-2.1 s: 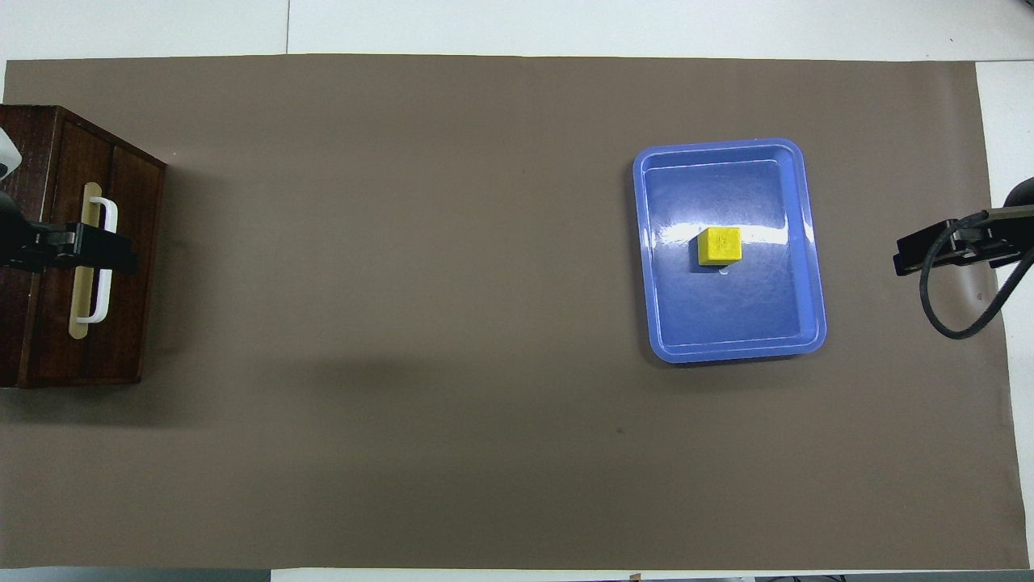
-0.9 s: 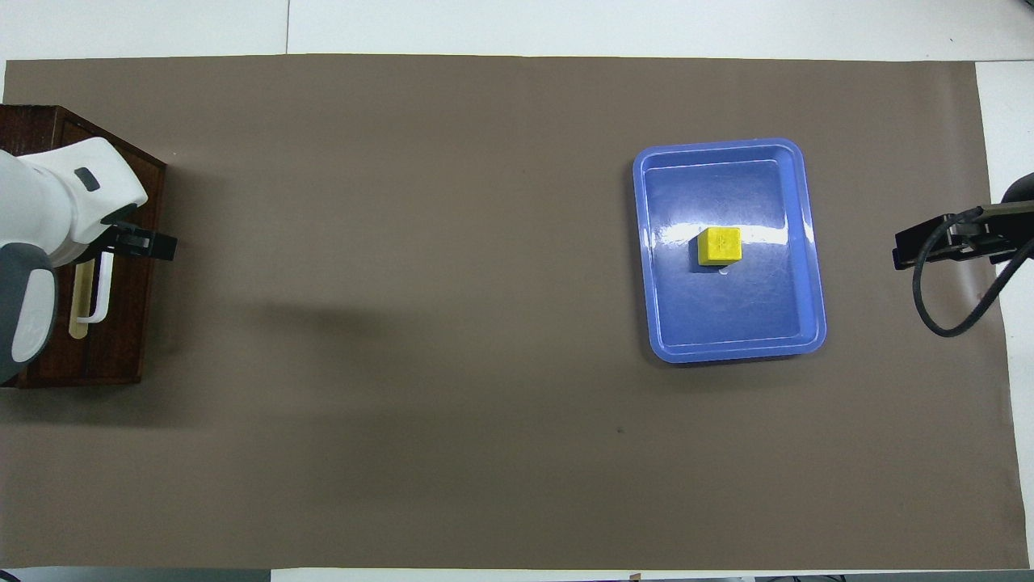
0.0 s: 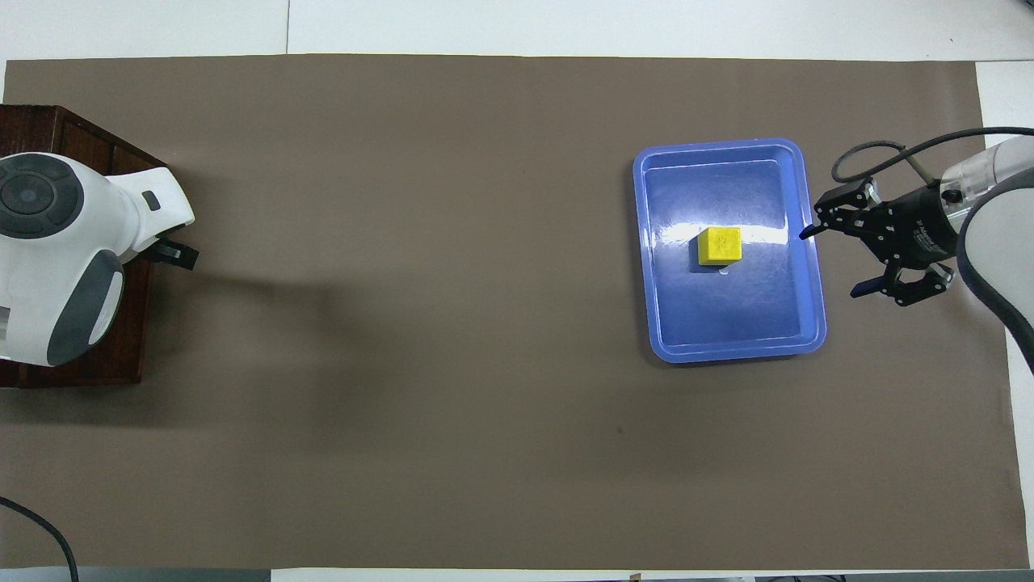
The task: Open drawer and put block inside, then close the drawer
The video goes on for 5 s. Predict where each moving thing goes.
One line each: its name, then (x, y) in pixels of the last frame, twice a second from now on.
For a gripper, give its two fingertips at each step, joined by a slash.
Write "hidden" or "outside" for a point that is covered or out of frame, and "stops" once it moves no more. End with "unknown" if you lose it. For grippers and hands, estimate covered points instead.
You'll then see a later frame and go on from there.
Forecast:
yellow block: (719, 246) (719, 246) (719, 246) (719, 246) (718, 246) (712, 231) (696, 212) (594, 221) (515, 237) (487, 238) (485, 236)
wooden drawer with white handle: (65, 255) (65, 255) (65, 255) (120, 254) stops
robot's left gripper: (173, 254)/(102, 232) (158, 250)/(85, 227) (177, 259)/(107, 240) (303, 257)/(239, 238) (301, 259)/(237, 242) (295, 242)/(226, 227) (330, 213)/(260, 237) (338, 203)/(299, 268) (338, 203)/(299, 268) (339, 203)/(305, 271) (434, 231)/(386, 292)
robot's right gripper: (821, 285)/(788, 225) (768, 287)/(751, 228) (744, 270)/(733, 214) (735, 275)/(724, 220) (726, 261)/(720, 228) (719, 251)/(713, 218) (710, 228)/(700, 191) (597, 240)/(587, 200) (527, 258)/(519, 218) (499, 258)/(492, 217) (501, 255)/(495, 213)

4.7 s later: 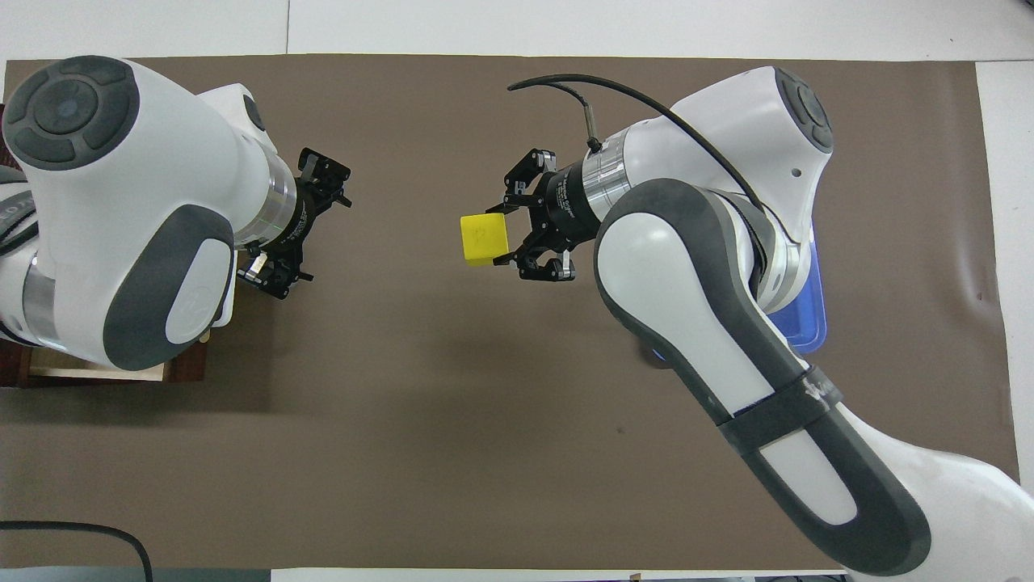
yellow block: (483, 238) (486, 235) (489, 232) (491, 230) (491, 229) (474, 220) (378, 200) (189, 194) (141, 241) (150, 252) (138, 254)
robot's left gripper: (339, 203)/(305, 271) (434, 217)/(400, 286) (435, 189)/(437, 265) (466, 204)/(474, 278) (469, 210)/(476, 253) (467, 208)/(473, 251) (331, 179)/(333, 227) (122, 171)/(113, 217) (125, 221)/(113, 260) (154, 190)/(137, 262) (239, 209)/(228, 274)
robot's right gripper: (500, 257)/(493, 215) (502, 254)/(495, 212) (505, 250)/(499, 207) (505, 249)/(499, 207) (505, 250)/(498, 208) (503, 249)/(497, 206) (528, 250)/(520, 176) (655, 233)/(633, 163) (796, 248)/(736, 205) (948, 236)/(862, 233) (987, 255)/(895, 259)

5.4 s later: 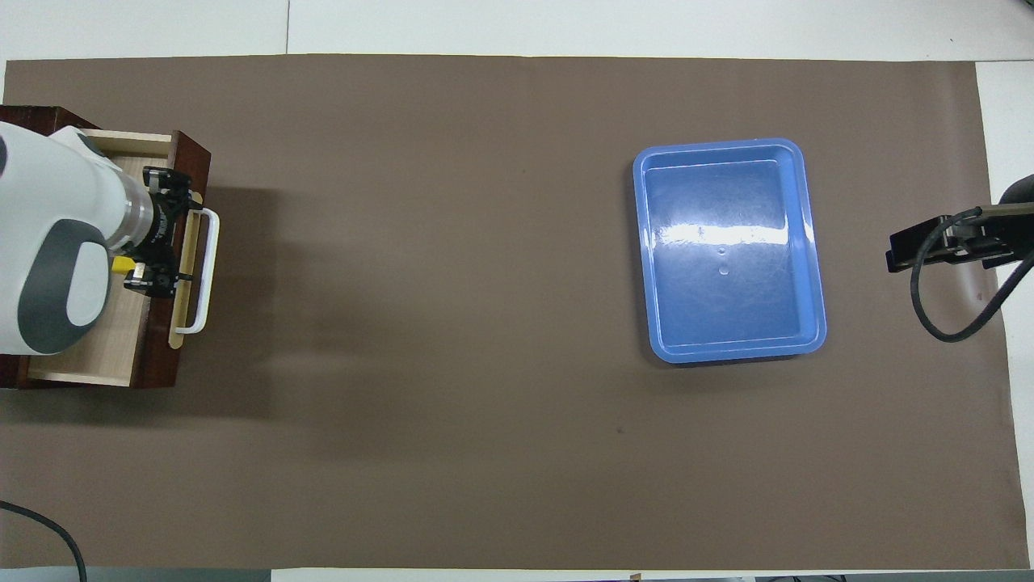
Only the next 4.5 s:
wooden drawer with white handle: (107, 257) (65, 255) stops
robot's left gripper: (141, 204)/(133, 269) (82, 209)/(71, 275) (138, 203)/(87, 262) (168, 255)/(83, 276) (153, 256)/(64, 267) (155, 257)/(66, 261) (155, 258)/(65, 261) (144, 261)/(53, 265) (139, 261)/(48, 265) (132, 259)/(42, 266)

